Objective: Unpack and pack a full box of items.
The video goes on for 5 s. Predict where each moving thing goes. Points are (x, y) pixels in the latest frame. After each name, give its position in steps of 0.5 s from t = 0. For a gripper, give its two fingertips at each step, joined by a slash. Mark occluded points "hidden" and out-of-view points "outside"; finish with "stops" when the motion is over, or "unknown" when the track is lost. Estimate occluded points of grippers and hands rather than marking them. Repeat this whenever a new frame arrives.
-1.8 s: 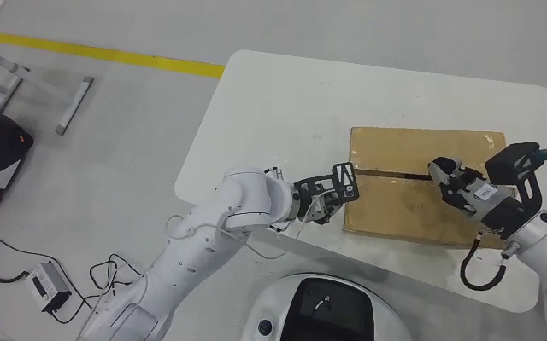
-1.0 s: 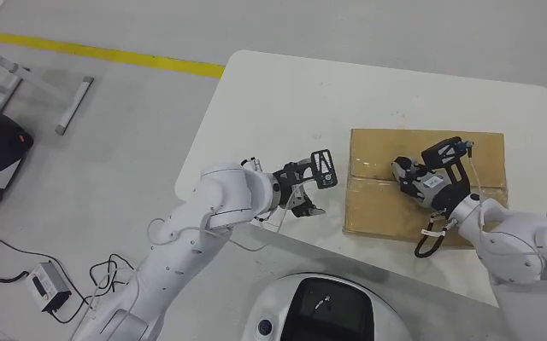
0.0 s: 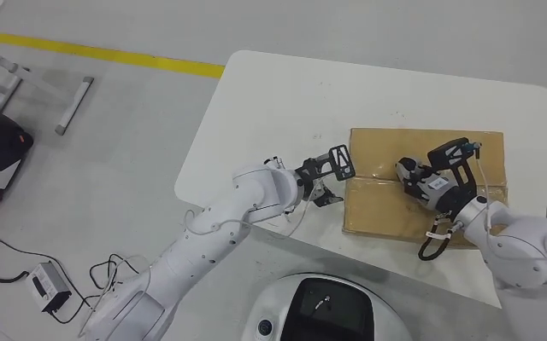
robot's left gripper: (325, 155)/(341, 205) (343, 176)/(343, 178) (335, 167)/(335, 167) (335, 149)/(339, 158) (338, 137)/(343, 146) (348, 128)/(352, 135) (362, 129)/(365, 135) (396, 140)/(401, 156) (347, 100)/(373, 166) (294, 152)/(324, 207) (295, 157)/(324, 210)
robot's right gripper: (393, 166)/(393, 166) (392, 164)/(392, 163) (390, 164)/(390, 164) (387, 165)/(388, 165) (388, 163)/(388, 163) (388, 160)/(388, 160) (426, 145)/(427, 145) (485, 154)/(485, 154) (473, 156)/(473, 155) (450, 155)/(451, 155) (434, 165)/(434, 164)

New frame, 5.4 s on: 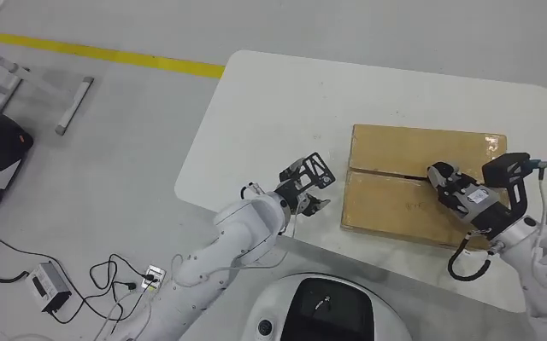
robot's left gripper: (297, 158)/(329, 205) (304, 149)/(341, 191) (295, 141)/(336, 177) (325, 155)/(327, 156) (322, 135)/(350, 162) (318, 123)/(359, 161) (337, 116)/(377, 158) (357, 114)/(397, 165) (382, 116)/(417, 172) (411, 117)/(444, 177) (431, 112)/(468, 177)
robot's right gripper: (425, 169)/(426, 169) (423, 169)/(423, 169) (423, 167)/(423, 167) (423, 165)/(424, 165) (422, 165)/(422, 165) (431, 162)/(431, 162) (450, 156)/(451, 156) (484, 162)/(485, 162) (512, 168)/(513, 168) (535, 175)/(536, 175) outside

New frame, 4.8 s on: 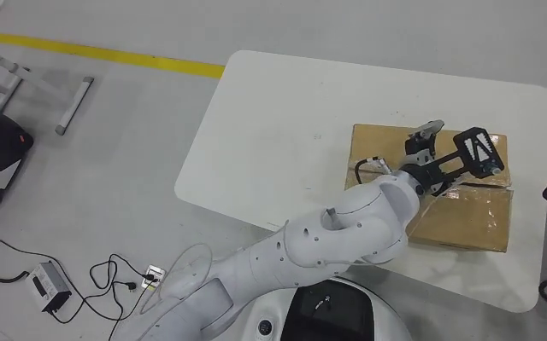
robot's left gripper: (431, 119)/(463, 182) (408, 105)/(455, 167) (370, 105)/(410, 158) (419, 120)/(451, 182) (461, 131)/(493, 200) (448, 112)/(486, 182) (334, 101)/(383, 157) (274, 124)/(325, 168) stops
robot's right gripper: outside (541, 178)/(542, 178) (535, 176)/(535, 176) outside outside outside (530, 152)/(530, 152) (401, 151)/(401, 151) (374, 171)/(374, 170) (403, 173)/(403, 173) (441, 171)/(442, 171)

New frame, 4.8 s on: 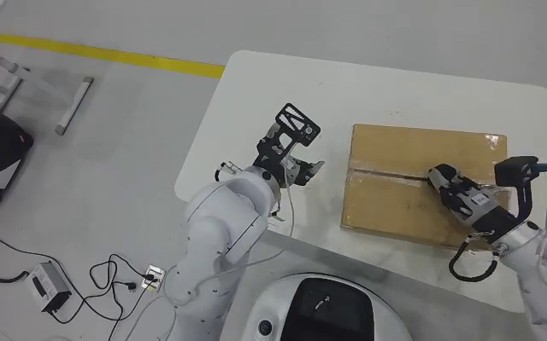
brown cardboard box: (427, 185) (427, 185) (432, 186) (432, 186) (432, 186) (432, 186) (423, 185) (400, 182) (384, 180) (379, 178) (375, 176)
robot's left gripper: (274, 124)/(325, 168) (274, 124)/(325, 168) (274, 124)/(325, 168) (274, 124)/(325, 168) (274, 124)/(325, 168) (274, 124)/(325, 168) (274, 124)/(325, 168) (274, 124)/(325, 168) (274, 125)/(325, 168) (270, 105)/(328, 156) (284, 107)/(340, 166)
robot's right gripper: (427, 171)/(427, 170) (469, 174)/(470, 174) (501, 166)/(502, 166) (376, 167)/(377, 167) (393, 171)/(393, 171) (465, 175)/(465, 175) outside (495, 203)/(496, 203) (441, 184)/(441, 184) (521, 158)/(521, 158) (510, 162)/(510, 162)

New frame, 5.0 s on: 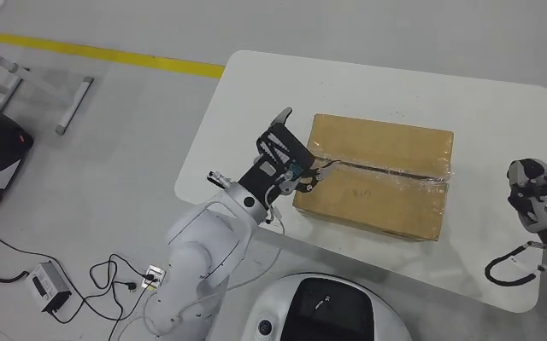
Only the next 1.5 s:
robot's left gripper: (284, 107)/(340, 166) (262, 139)/(320, 188) stops
robot's right gripper: (510, 162)/(510, 162) (500, 168)/(500, 168) (479, 173)/(520, 165) (479, 173)/(520, 165)

